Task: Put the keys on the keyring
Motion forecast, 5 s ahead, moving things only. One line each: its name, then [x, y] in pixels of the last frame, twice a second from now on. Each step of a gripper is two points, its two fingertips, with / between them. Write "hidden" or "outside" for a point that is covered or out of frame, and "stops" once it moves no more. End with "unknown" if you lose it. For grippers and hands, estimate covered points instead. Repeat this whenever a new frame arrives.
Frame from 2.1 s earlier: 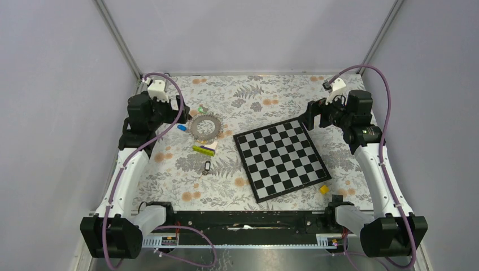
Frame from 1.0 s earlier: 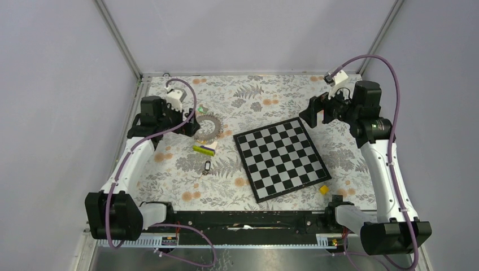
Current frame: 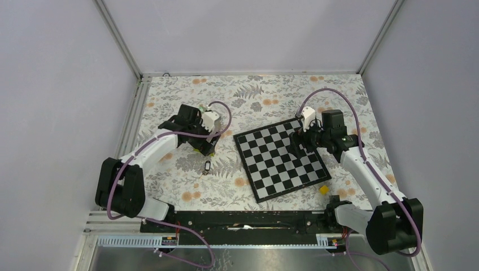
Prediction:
robot's left gripper: [200, 139]/[213, 151] [209, 129]/[220, 138] [217, 120]/[225, 124] [218, 125]/[223, 127] [217, 126]/[221, 128] [215, 127]/[221, 130] [216, 127]/[219, 129] stops

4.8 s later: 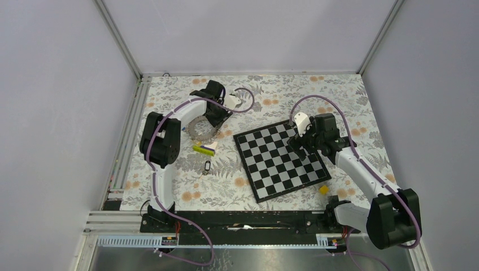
large metal keyring with coloured key tags: [203, 129] [203, 128] [204, 128] [205, 128] [221, 125] [231, 118] [255, 132] [243, 126] [244, 134] [249, 140] [252, 142]
robot's left gripper: [217, 124]/[220, 127] [220, 127]/[221, 128] [220, 127]/[221, 127] [219, 124]/[219, 124] [222, 121]/[222, 121] [228, 102]/[228, 102] [244, 109]/[244, 109] [246, 110]/[246, 110] [249, 118]/[249, 119] stops
robot's right gripper: [295, 151]/[308, 136] [294, 153]/[307, 139] [294, 153]/[307, 139] [293, 153]/[306, 139] [283, 141]/[295, 126] [258, 112]/[265, 99] [248, 116]/[249, 108] [249, 117]/[250, 111] [250, 122]/[251, 119] stops

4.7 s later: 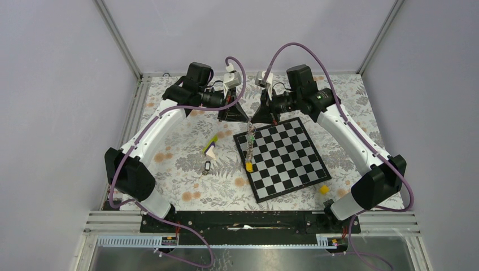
large metal keyring with coloured key tags: [251, 143] [253, 142] [256, 141] [259, 139] [254, 143] [257, 147] [263, 142] [248, 156] [245, 164] [242, 156] [241, 152]
robot's left gripper: [249, 120]/[249, 120] [250, 121]/[250, 121] [248, 117]/[248, 122] [243, 105]/[243, 117] [248, 115]/[247, 126] [237, 123]/[236, 136] [236, 123]/[235, 136] [235, 122]/[236, 133] [231, 124]/[232, 135] [225, 129]/[226, 141] [228, 111]/[232, 122]
robot's right gripper: [251, 121]/[251, 121] [250, 122]/[250, 120] [250, 122]/[250, 122] [260, 118]/[260, 118] [255, 125]/[255, 125] [256, 131]/[256, 131] [264, 128]/[264, 128] [247, 148]/[247, 148] [246, 151]/[246, 151] [242, 146]/[242, 146] [236, 139]/[236, 139]

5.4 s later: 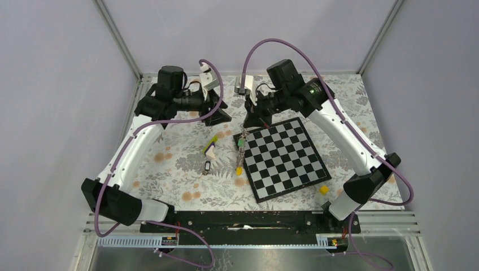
large metal keyring with coloured key tags: [242, 148] [247, 138] [249, 133] [246, 138] [251, 138] [251, 137] [246, 139] [247, 134] [247, 132] [247, 130] [241, 133]
robot's left gripper: [228, 106]/[232, 118] [241, 120]/[242, 133] [245, 122]/[247, 128] [246, 122]/[248, 130] [248, 124]/[249, 127] [249, 122]/[250, 130] [250, 121]/[250, 130] [250, 120]/[250, 129] [247, 122]/[246, 134] [244, 125]/[244, 125] [243, 121]/[243, 122]

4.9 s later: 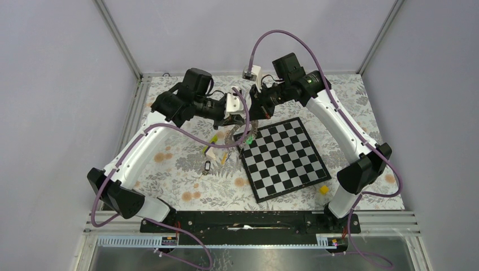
large metal keyring with coloured key tags: [241, 133] [244, 130] [231, 139] [237, 135] [247, 133] [245, 135] [251, 132] [242, 133] [243, 136] [244, 138] [247, 141]
robot's left gripper: [243, 122]/[243, 122] [241, 122]/[241, 122] [243, 119]/[243, 119] [246, 113]/[246, 113] [248, 113]/[248, 113] [248, 114]/[248, 114] [248, 112]/[248, 112] [249, 111]/[249, 111] [251, 116]/[251, 116] stops
robot's right gripper: [246, 120]/[246, 120] [247, 119]/[247, 119] [253, 121]/[254, 115] [252, 129]/[253, 122] [246, 119]/[247, 113] [248, 119]/[248, 117] [247, 124]/[247, 122] stops

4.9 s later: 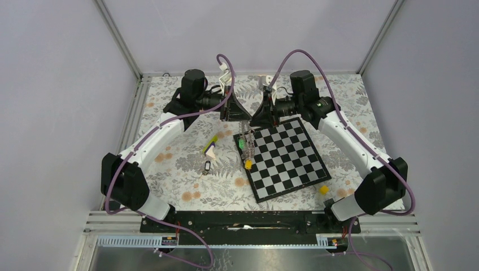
large metal keyring with coloured key tags: [246, 141] [249, 140] [252, 139] [250, 139] [250, 138] [251, 142] stops
robot's left gripper: [252, 118]/[252, 118] [252, 117]/[252, 118] [251, 115]/[251, 120] [245, 115]/[247, 125] [241, 108]/[246, 117] [243, 112]/[246, 123] [249, 114]/[250, 126] [250, 117]/[249, 129] [254, 121]/[254, 127] [255, 123]/[255, 126] [254, 125]/[254, 126]

